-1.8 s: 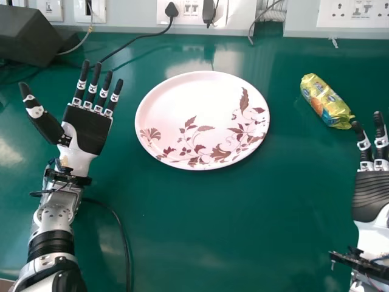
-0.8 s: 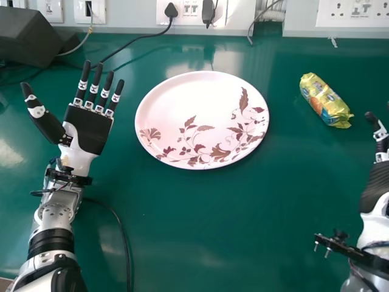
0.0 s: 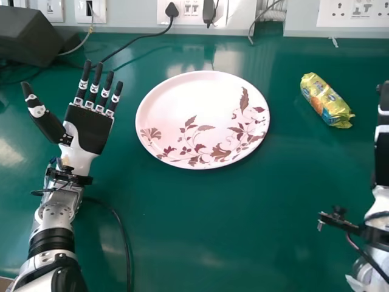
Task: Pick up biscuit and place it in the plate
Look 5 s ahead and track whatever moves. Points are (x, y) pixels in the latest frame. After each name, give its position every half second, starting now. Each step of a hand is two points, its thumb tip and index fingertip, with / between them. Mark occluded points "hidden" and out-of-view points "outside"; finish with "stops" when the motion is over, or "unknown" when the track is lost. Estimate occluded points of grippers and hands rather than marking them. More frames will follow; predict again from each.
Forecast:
right robot hand: (388, 82)/(388, 68) (363, 73)/(388, 52) (336, 73)/(376, 45) (323, 75)/(371, 43) (310, 76)/(364, 41) (299, 78)/(352, 42) (294, 83)/(343, 50) (293, 87)/(338, 57) (295, 87)/(338, 59) (297, 91)/(338, 66) (296, 97)/(335, 74)

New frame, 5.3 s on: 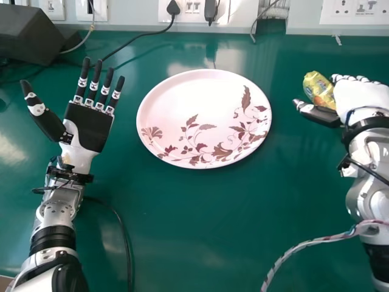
yellow biscuit packet: (327, 100) (327, 100) (327, 100) (327, 100) (328, 100) (330, 98) (331, 98) (334, 97) (336, 96) (340, 97) (343, 98)
left robot hand: (23, 81)/(87, 58) (23, 81)/(86, 58) (22, 82)/(86, 58) (22, 82)/(86, 58) (22, 81)/(86, 58) (20, 81)/(85, 57) (15, 82)/(81, 56) (9, 84)/(75, 56) (3, 86)/(69, 55) (8, 89)/(68, 57) (12, 92)/(67, 59)
right robot hand: (294, 101)/(331, 78) (296, 103)/(331, 83) (301, 103)/(336, 85) (306, 104)/(341, 87) (306, 103)/(340, 86) (305, 103)/(337, 87) (308, 103)/(340, 89) (314, 102)/(344, 90) (320, 102)/(349, 91) (324, 102)/(352, 92) (329, 103)/(355, 93)

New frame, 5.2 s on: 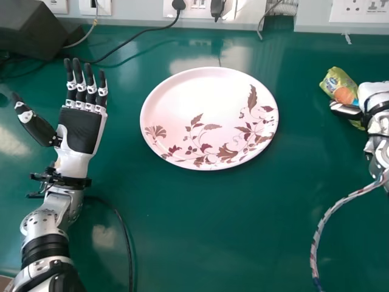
yellow biscuit packet: (345, 98) (345, 98) (346, 98) (347, 100) (349, 100) (352, 97) (354, 92) (353, 84) (347, 75) (341, 64) (334, 54)
left robot hand: (14, 94)/(67, 60) (13, 94)/(66, 60) (13, 94)/(65, 60) (15, 93)/(65, 60) (17, 92)/(68, 59) (18, 91)/(70, 58) (20, 89)/(73, 57) (24, 87)/(78, 58) stops
right robot hand: (331, 103)/(357, 93) (331, 103)/(357, 93) (332, 103)/(358, 93) (333, 104)/(359, 94) (334, 105)/(362, 94) (336, 101)/(365, 90) (338, 97)/(367, 85) (336, 90)/(366, 77) (330, 82)/(361, 66) (325, 73)/(356, 54) (318, 65)/(350, 44)

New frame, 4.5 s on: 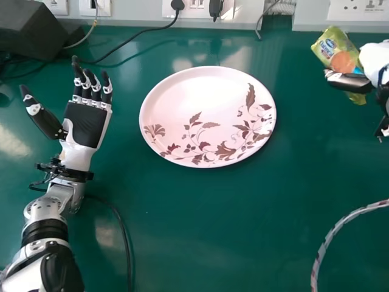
yellow biscuit packet: (341, 64) (334, 54) (319, 50) (305, 46) (290, 46) (275, 47) (260, 52) (243, 56) (229, 60) (217, 65) (211, 76)
right robot hand: (325, 73)/(356, 54) (318, 65)/(350, 44) (304, 62)/(335, 39) (290, 60)/(321, 33) (275, 60)/(305, 33) (260, 61)/(288, 33) (244, 65)/(270, 38) (229, 69)/(254, 42) (216, 73)/(239, 45) (205, 79)/(227, 51) (199, 90)/(219, 62)

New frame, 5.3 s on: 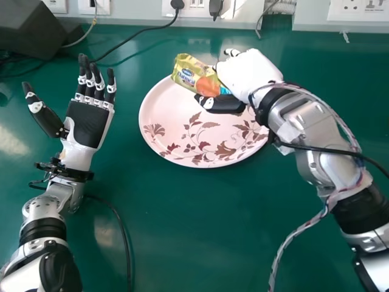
yellow biscuit packet: (208, 83) (208, 101) (208, 116) (207, 116) (205, 116) (204, 116) (204, 116) (203, 117) (202, 120) (201, 122) (200, 124)
left robot hand: (25, 83)/(81, 55) (25, 83)/(82, 55) (24, 83)/(81, 54) (22, 82)/(80, 54) (21, 82)/(80, 54) (20, 81)/(80, 53) (19, 81)/(80, 53) (17, 82)/(79, 54) stops
right robot hand: (196, 97)/(215, 69) (197, 114)/(214, 88) (197, 128)/(213, 103) (196, 128)/(212, 103) (195, 127)/(210, 103) (194, 127)/(209, 104) (194, 128)/(210, 104) (193, 130)/(208, 105) (191, 133)/(207, 108) (188, 131)/(204, 106) (185, 126)/(200, 102)

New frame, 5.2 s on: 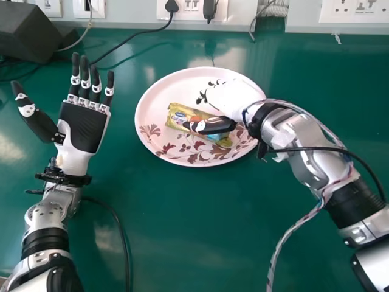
left robot hand: (15, 82)/(75, 54) (8, 84)/(69, 53) (1, 85)/(63, 52) (0, 86)/(63, 53) (1, 86)/(65, 54) (3, 85)/(66, 56) (7, 85)/(68, 59) (12, 85)/(70, 60) (16, 85)/(72, 61) (19, 84)/(74, 61) (21, 83)/(75, 61)
right robot hand: (184, 125)/(198, 101) (185, 118)/(198, 86) (186, 111)/(198, 72) (192, 108)/(206, 68) (202, 104)/(218, 64) (218, 93)/(240, 51) (235, 80)/(262, 36) (253, 73)/(279, 32) (270, 71)/(295, 34) (293, 75)/(314, 41) (307, 77)/(325, 45)

